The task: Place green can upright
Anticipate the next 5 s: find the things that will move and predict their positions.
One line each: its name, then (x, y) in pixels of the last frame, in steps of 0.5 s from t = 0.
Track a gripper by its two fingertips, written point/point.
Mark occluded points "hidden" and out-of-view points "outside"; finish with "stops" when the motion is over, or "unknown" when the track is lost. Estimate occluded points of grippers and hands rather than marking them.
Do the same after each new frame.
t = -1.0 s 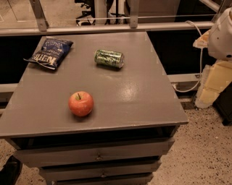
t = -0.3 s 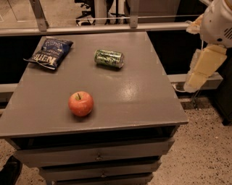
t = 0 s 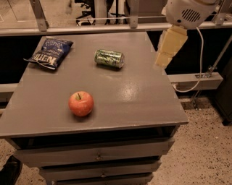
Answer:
green can: (109, 59) (109, 59) (109, 59) (109, 59) (109, 59) (109, 59) (109, 59) (110, 57) (112, 54) (117, 53) (121, 51)
robot gripper: (158, 70)/(156, 61) (144, 64)/(144, 53) (125, 63)/(128, 51) (105, 64)/(110, 51) (96, 66)/(102, 52) (96, 67)/(102, 53) (98, 68)/(103, 54) (99, 63)/(104, 52) (101, 58)/(105, 48) (106, 55)/(110, 44) (111, 51)/(114, 41)

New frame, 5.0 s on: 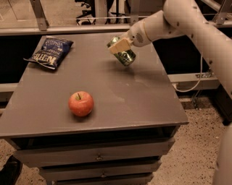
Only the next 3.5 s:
green can: (121, 51) (128, 49) (134, 46) (134, 48) (135, 52) (136, 53) (138, 54) (139, 54)
robot gripper: (111, 51)/(114, 41) (118, 47)/(121, 37) (125, 43)/(129, 33) (126, 45)/(131, 35) (128, 47)/(133, 39) (135, 55)/(141, 40) (141, 62)/(149, 41) (145, 67)/(154, 42)

